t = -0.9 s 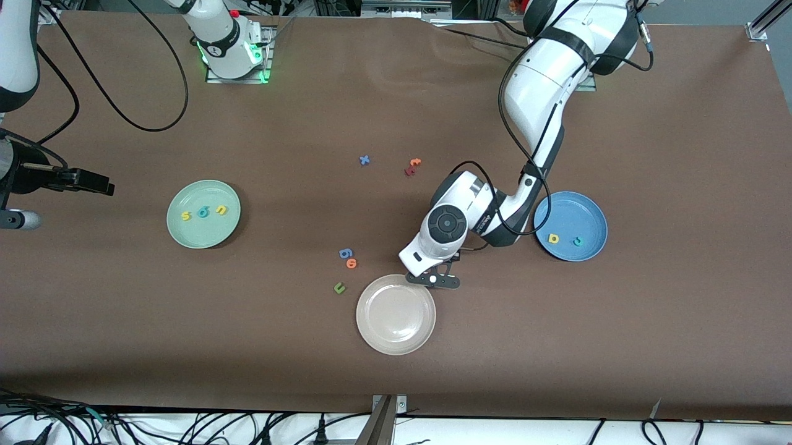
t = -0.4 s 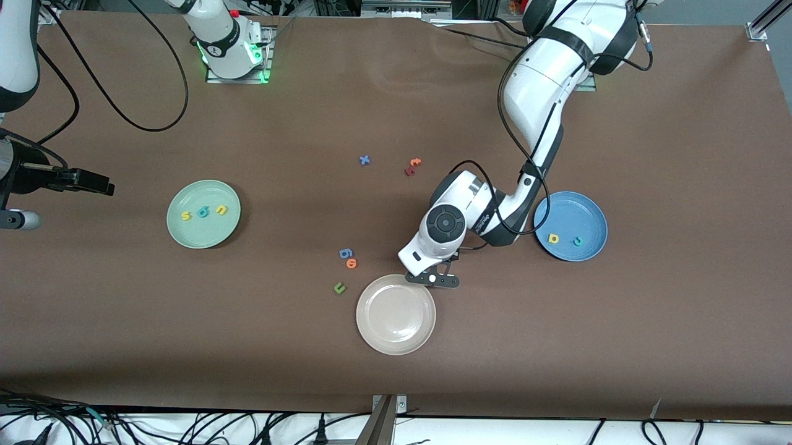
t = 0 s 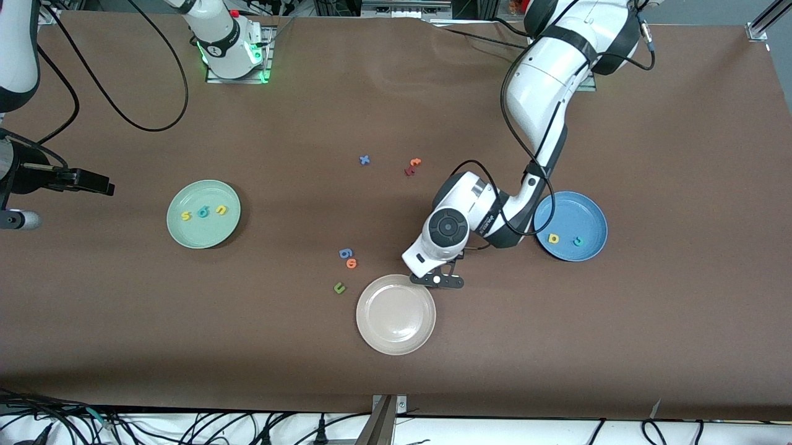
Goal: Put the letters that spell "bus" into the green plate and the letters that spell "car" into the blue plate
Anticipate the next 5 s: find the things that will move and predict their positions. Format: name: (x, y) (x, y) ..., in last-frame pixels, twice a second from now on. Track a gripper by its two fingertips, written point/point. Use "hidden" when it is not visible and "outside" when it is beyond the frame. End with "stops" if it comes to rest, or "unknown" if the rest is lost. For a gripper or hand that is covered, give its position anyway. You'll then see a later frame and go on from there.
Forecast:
robot's left gripper: (431, 255)/(436, 255) (468, 258)/(473, 259) (518, 262)/(524, 264) (557, 266)/(562, 269) (577, 257)/(582, 260) (570, 252)/(577, 255) (574, 249)/(600, 259) (595, 234)/(629, 245) (611, 224)/(648, 231) (637, 214)/(677, 220) (675, 180)/(721, 183)

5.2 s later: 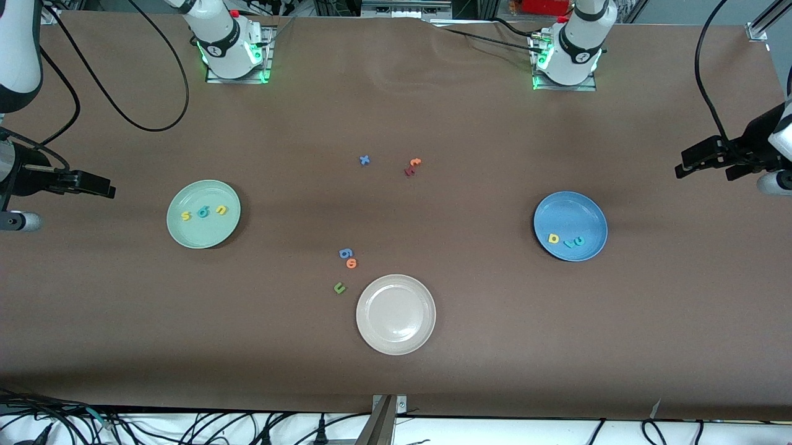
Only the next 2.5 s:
robot's left gripper: (677, 173)/(724, 175) (678, 153)/(727, 156) (677, 151)/(727, 156) (674, 148)/(723, 153) (673, 147)/(721, 152) unknown

